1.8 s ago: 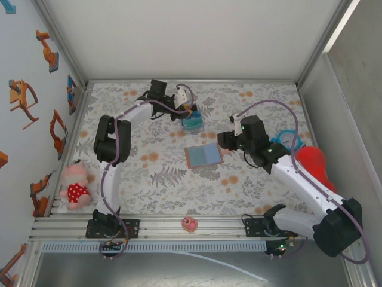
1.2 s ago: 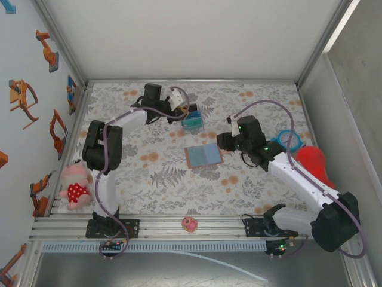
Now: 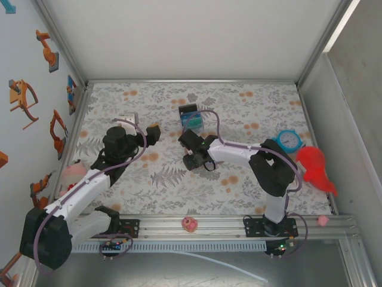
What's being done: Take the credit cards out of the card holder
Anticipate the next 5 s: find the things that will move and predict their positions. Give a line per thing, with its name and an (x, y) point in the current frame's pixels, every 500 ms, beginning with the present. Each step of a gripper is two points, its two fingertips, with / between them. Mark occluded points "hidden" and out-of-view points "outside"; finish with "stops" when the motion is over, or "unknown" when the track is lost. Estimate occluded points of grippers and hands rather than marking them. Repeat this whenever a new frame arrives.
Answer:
brown card holder with clear sleeves: (203, 158) (203, 158) (204, 160) (204, 163) (206, 163) (211, 163) (212, 163) (211, 163) (209, 163) stops
teal credit card: hidden hidden (196, 162) (196, 163) (198, 165) (203, 166) (205, 167) (204, 167) (202, 166) stops
robot's left gripper: (138, 123)/(157, 126) (137, 124)/(156, 126) (143, 125)/(162, 130) (153, 129)/(174, 134) (162, 132)/(181, 138) (171, 145)/(189, 154) (179, 154)/(196, 164) (179, 151)/(196, 162) (178, 149)/(194, 160) stops
robot's right gripper: (189, 164)/(198, 159) (191, 163)/(199, 159) (197, 159)/(198, 159) (200, 166)/(203, 165) (211, 162)/(216, 161) (219, 157)/(226, 157) (216, 156)/(220, 156) (209, 160)/(212, 160) (204, 161)/(207, 161) stops

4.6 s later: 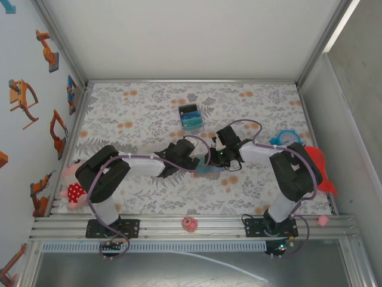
teal credit card: (201, 165) (199, 164) (198, 163) (198, 163) (199, 163) (201, 163) (203, 162) (204, 161) (205, 160) (206, 159) (210, 157)
robot's right gripper: (206, 162)/(208, 163) (204, 163)/(205, 164) (202, 162)/(202, 163) (201, 162)/(201, 162) (204, 161)/(204, 161) (206, 161)/(206, 161) (208, 160)/(208, 160) (209, 159)/(209, 159) (209, 157)/(209, 157) (205, 158)/(206, 158) (214, 152)/(214, 152)

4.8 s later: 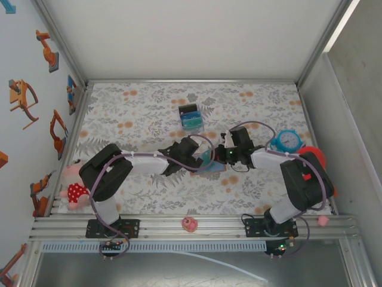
teal credit card: (208, 158) (213, 154) (210, 155) (205, 160) (199, 158) (189, 152) (187, 139) (190, 141) (192, 145) (195, 149) (198, 154)
robot's left gripper: (182, 149)/(198, 161) (180, 140)/(197, 153) (188, 141)/(197, 156) (198, 152)/(199, 161) (198, 161)/(198, 161) (183, 154)/(183, 154) (182, 143)/(182, 143) (184, 141)/(186, 144) (176, 129)/(186, 149) (189, 140)/(191, 152) (194, 153)/(194, 153)
robot's right gripper: (210, 157)/(210, 157) (218, 148)/(218, 148) (212, 153)/(212, 153) (205, 160)/(205, 160) (204, 159)/(205, 157) (206, 145)/(211, 140) (194, 141)/(196, 138) (194, 141)/(194, 141) (200, 148)/(200, 148) (200, 154)/(200, 154) (200, 154)/(200, 154)

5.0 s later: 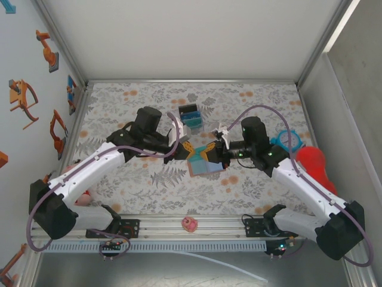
teal credit card: (198, 154) (193, 133) (192, 123) (192, 123) (192, 123) (192, 126) stops
robot's left gripper: (194, 153)/(194, 153) (187, 138)/(187, 138) (190, 118)/(190, 118) (190, 121)/(190, 121) (191, 119)/(191, 119) (190, 120)/(191, 124) (185, 117)/(187, 124) (157, 122)/(173, 134) (140, 129)/(160, 133) stops
robot's right gripper: (200, 154)/(200, 154) (208, 144)/(217, 136) (216, 136)/(229, 132) (218, 137)/(230, 134) (217, 137)/(230, 134) (217, 137)/(230, 135) (211, 148)/(222, 145) (195, 166)/(203, 162) (191, 170)/(201, 164) (191, 171)/(201, 165) (193, 168)/(200, 164)

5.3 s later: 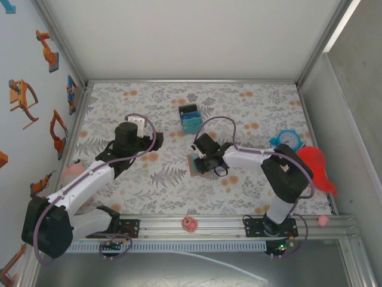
robot's left gripper: (139, 131)/(159, 135) (147, 131)/(168, 136) (155, 132)/(175, 139) (173, 145)/(190, 156) (177, 152)/(193, 165) (177, 156)/(192, 168) stops
robot's right gripper: (199, 166)/(201, 165) (200, 167)/(204, 165) (209, 165)/(215, 163) (220, 163)/(227, 163) (214, 161)/(217, 161) (204, 160)/(207, 160) (201, 161)/(204, 162) (202, 165)/(204, 166) stops

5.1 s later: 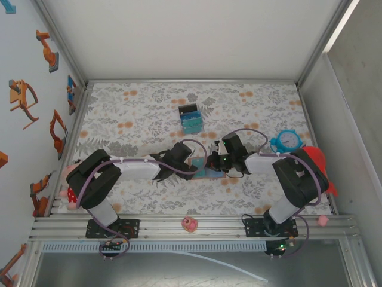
teal credit card: (198, 168) (202, 168) (204, 167) (206, 166) (207, 165) (203, 161) (199, 156) (196, 152) (195, 152) stops
robot's left gripper: (176, 158)/(192, 169) (176, 158)/(192, 169) (178, 153)/(194, 165) (184, 155)/(198, 168) (186, 155)/(200, 169) (184, 153)/(199, 166) (168, 134)/(187, 145) (184, 138)/(192, 154) (192, 157)/(192, 157) (186, 155)/(186, 155) (187, 149)/(187, 149)
robot's right gripper: (204, 165)/(204, 165) (207, 164)/(207, 164) (210, 164)/(210, 164) (212, 163)/(212, 163) (205, 162)/(208, 163) (209, 163)/(209, 163) (211, 151)/(211, 151) (198, 154)/(198, 154) (197, 160)/(197, 160) (199, 162)/(203, 156) (194, 159)/(197, 152)

